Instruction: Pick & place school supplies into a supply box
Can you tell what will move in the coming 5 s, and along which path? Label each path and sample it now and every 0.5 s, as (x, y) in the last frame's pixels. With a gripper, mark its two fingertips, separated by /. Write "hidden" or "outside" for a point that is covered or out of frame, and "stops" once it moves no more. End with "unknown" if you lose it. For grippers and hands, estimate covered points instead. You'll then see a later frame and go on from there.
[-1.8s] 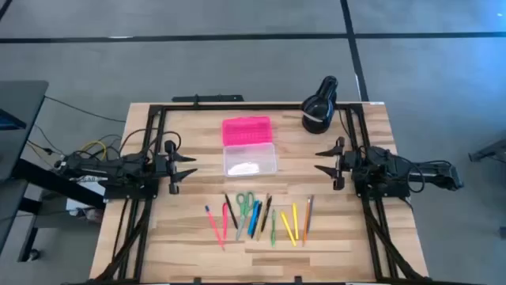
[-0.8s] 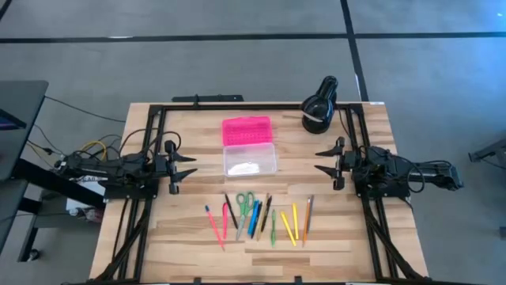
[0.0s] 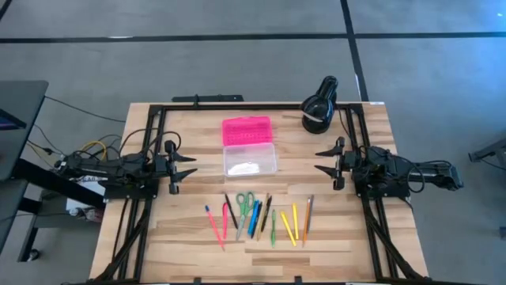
robot's left gripper: (197, 160)/(198, 168) (197, 160)/(198, 168) (197, 164)/(196, 172) (198, 165)/(197, 173) (197, 170)/(196, 178) (196, 169)/(195, 178) (196, 151)/(196, 161) (206, 158)/(206, 167) (219, 180)/(217, 189) (218, 207)/(216, 212) (218, 218)/(215, 223)
robot's right gripper: (314, 165)/(315, 155) (314, 165)/(315, 155) (315, 163)/(315, 154) (315, 160)/(316, 152) (316, 158)/(316, 150) (322, 154)/(321, 145) (326, 156)/(325, 144) (305, 157)/(305, 145) (285, 176)/(283, 164) (281, 194)/(277, 181) (286, 209)/(281, 196)

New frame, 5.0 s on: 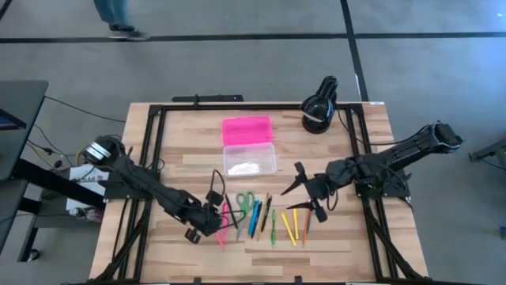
pink pencil with blue eraser: (214, 228) (214, 228) (214, 228) (214, 228) (217, 224) (224, 213) (232, 202) (240, 184) (249, 162) (251, 153) (250, 153)
robot's left gripper: (218, 218)/(215, 223) (217, 223)/(214, 227) (215, 223)/(212, 227) (213, 223)/(211, 226) (212, 223)/(211, 224) (213, 225)/(213, 225) (225, 203)/(224, 204) (244, 158)/(244, 158) (250, 153)/(250, 153) (246, 156)/(246, 158) (246, 154)/(247, 159)
robot's right gripper: (286, 209)/(281, 196) (288, 212)/(282, 200) (292, 220)/(285, 208) (293, 223)/(287, 210) (294, 223)/(287, 211) (293, 223)/(287, 210) (293, 222)/(287, 209) (293, 221)/(287, 209) (293, 221)/(288, 209) stops

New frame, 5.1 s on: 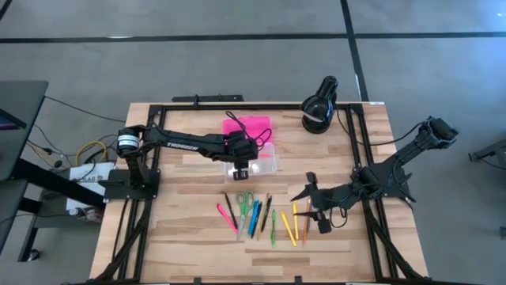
robot's left gripper: (248, 154)/(248, 160) (244, 179)/(243, 186) (237, 193)/(237, 200) (235, 194)/(235, 200) (235, 194)/(234, 200) (234, 194)/(234, 200) (233, 196)/(233, 202) (229, 199)/(228, 205) stops
robot's right gripper: (293, 213)/(290, 201) (299, 209)/(303, 199) (306, 209)/(313, 202) (308, 214)/(315, 207) (312, 217)/(319, 210) (317, 218)/(322, 214) (321, 218)/(323, 217) stops

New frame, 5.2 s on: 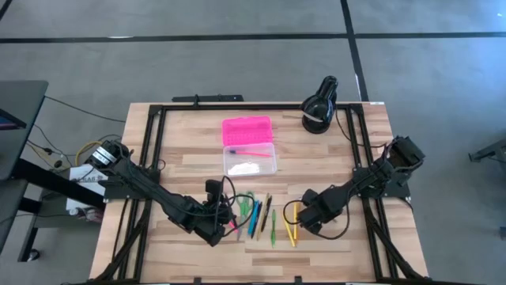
gray pen: hidden hidden hidden (268, 158) (256, 152) (253, 156) (252, 161) stops
robot's left gripper: (229, 199)/(228, 205) (228, 199)/(228, 205) (228, 200)/(228, 207) (223, 202)/(223, 209) (223, 202)/(223, 208) (222, 203)/(222, 209) (223, 209)/(222, 216) (227, 209)/(225, 215) (229, 213)/(227, 219) (230, 214)/(227, 220) (225, 216)/(223, 221)
robot's right gripper: (321, 211)/(321, 211) (314, 200)/(314, 200) (278, 172)/(278, 171) (265, 159)/(265, 158) (254, 152)/(254, 152) (254, 157)/(255, 155) (255, 168)/(255, 160) (264, 190)/(262, 182) (284, 203)/(282, 194) (294, 215)/(293, 207) (298, 220)/(297, 212)

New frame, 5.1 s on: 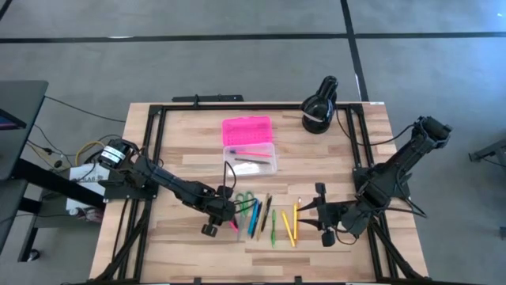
pink pen: (227, 218) (222, 221) (218, 223) hidden hidden (249, 154) (251, 161) (253, 167) (254, 169) stops
orange pencil: (298, 221) (298, 221) (298, 221) (298, 221) (298, 221) (298, 221) (298, 221) (298, 221) (298, 221) (306, 221) (325, 221)
robot's left gripper: (225, 216)/(223, 221) (217, 220)/(216, 221) (213, 220)/(213, 221) (220, 208)/(220, 209) (241, 167)/(241, 168) (251, 152)/(251, 153) (248, 150)/(249, 154) (247, 169)/(246, 176) (241, 193)/(240, 200) (238, 204)/(237, 211) (237, 205)/(237, 212)
robot's right gripper: (298, 220)/(297, 212) (298, 220)/(297, 212) (298, 218)/(297, 209) (298, 217)/(297, 209) (298, 218)/(297, 209) (295, 221)/(294, 213) (294, 220)/(294, 212) (298, 209)/(300, 202) (298, 209)/(302, 204) (294, 211)/(298, 207) (294, 216)/(298, 211)

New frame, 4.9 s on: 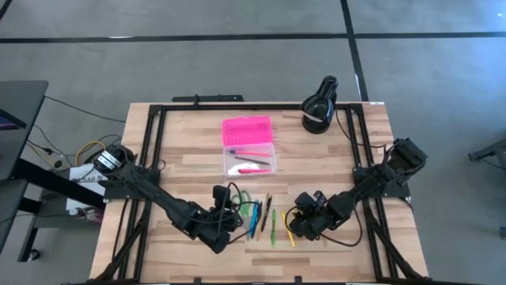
orange pencil: (321, 222) (341, 219) (354, 218) (356, 218) stops
yellow marker: (302, 222) (305, 222) hidden hidden hidden (307, 218) (304, 215) (293, 206) (270, 182) (259, 154) (259, 158)
robot's left gripper: (237, 205)/(237, 212) (237, 204)/(237, 212) (236, 204)/(236, 211) (236, 204)/(236, 211) (237, 203)/(236, 210) (232, 202)/(232, 209) (221, 203)/(221, 210) (215, 203)/(216, 210) (212, 205)/(213, 212) stops
robot's right gripper: (294, 214)/(297, 210) (296, 219)/(299, 214) (303, 219)/(306, 213) (307, 220)/(310, 214) (307, 217)/(309, 214) (307, 214)/(307, 213) (304, 210)/(304, 209) (296, 207)/(296, 207) (265, 178)/(265, 177) (255, 156)/(255, 156) (257, 154)/(258, 151)

